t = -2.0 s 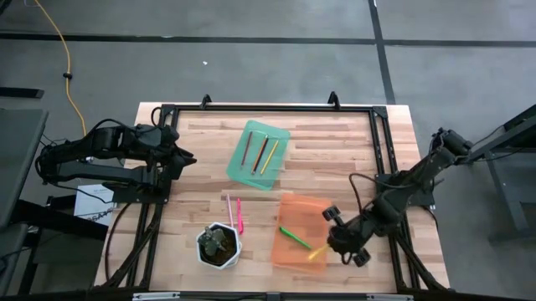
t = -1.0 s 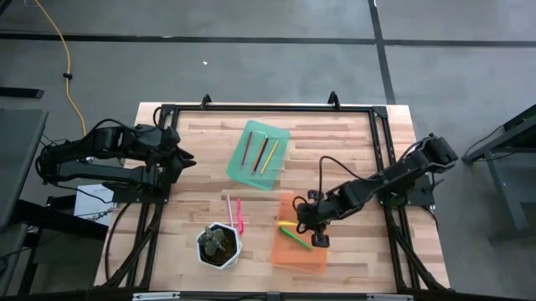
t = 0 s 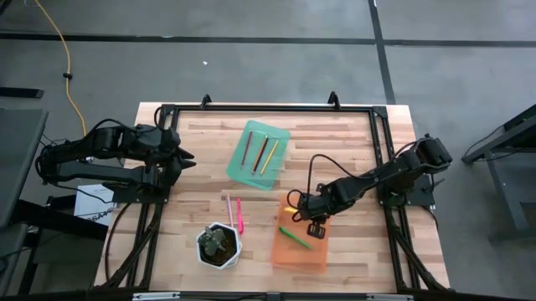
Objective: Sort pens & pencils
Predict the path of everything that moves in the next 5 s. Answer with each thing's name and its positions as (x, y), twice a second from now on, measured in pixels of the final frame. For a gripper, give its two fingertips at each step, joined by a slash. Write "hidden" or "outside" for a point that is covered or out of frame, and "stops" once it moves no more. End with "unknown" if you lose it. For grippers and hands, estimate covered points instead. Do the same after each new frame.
robot's left gripper: (194, 158)/(196, 164) (194, 158)/(196, 164) (196, 163)/(195, 171) (204, 167)/(203, 175) (210, 166)/(206, 173) (219, 172)/(215, 179) (219, 175)/(220, 182) (222, 178)/(226, 183) (225, 192)/(230, 196) (224, 200)/(231, 202) (223, 200)/(230, 200)
robot's right gripper: (311, 217)/(311, 217) (310, 220)/(312, 214) (294, 197)/(297, 192) (299, 158)/(303, 153) (305, 137)/(309, 133) (309, 124)/(313, 121) (309, 125)/(314, 121) (310, 120)/(315, 116) (313, 114)/(317, 110) (309, 125)/(312, 119) (310, 125)/(313, 119)

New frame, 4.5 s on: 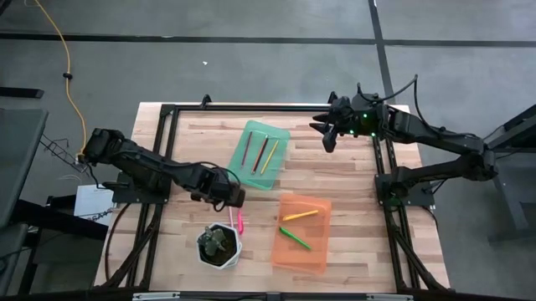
robot's left gripper: (224, 200)/(231, 202) (223, 200)/(230, 200) (231, 197)/(238, 198) (227, 201)/(235, 201) (224, 204)/(231, 204) (227, 209)/(234, 209) (227, 213)/(234, 213) stops

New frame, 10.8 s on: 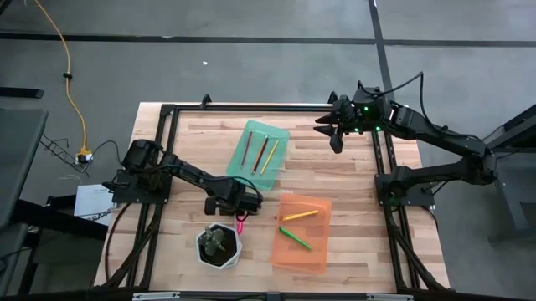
light pink pen: (236, 212) (234, 210) (241, 206) (249, 201) (260, 201) (271, 200) (278, 203) (283, 205) (286, 214) (286, 222) (284, 219)
robot's left gripper: (232, 213)/(236, 213) (232, 213)/(233, 213) (233, 207)/(235, 207) (239, 199)/(241, 200) (252, 192)/(253, 193) (267, 192)/(269, 193) (279, 197)/(280, 198) (287, 203)/(289, 204) (289, 204)/(292, 206) (285, 201)/(289, 205) (259, 206)/(263, 208)

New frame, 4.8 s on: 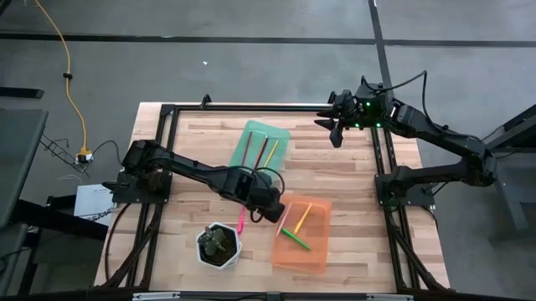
robot's left gripper: (264, 203)/(268, 205) (252, 214)/(257, 216) (245, 211)/(250, 214) (243, 210)/(248, 213) (241, 213)/(246, 215) stops

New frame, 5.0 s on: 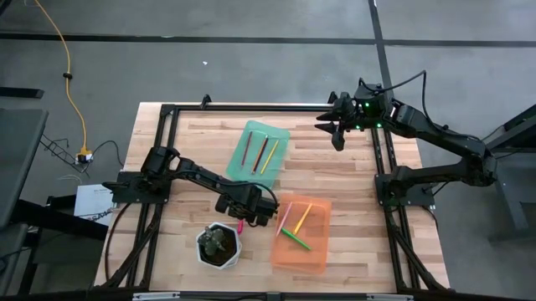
robot's left gripper: (240, 216)/(246, 218) (240, 216)/(245, 218) (240, 216)/(245, 218) (240, 217)/(245, 219) (243, 217)/(244, 217) (248, 207)/(249, 207) (245, 208)/(246, 209) (245, 211)/(247, 212) (243, 212)/(247, 214) stops

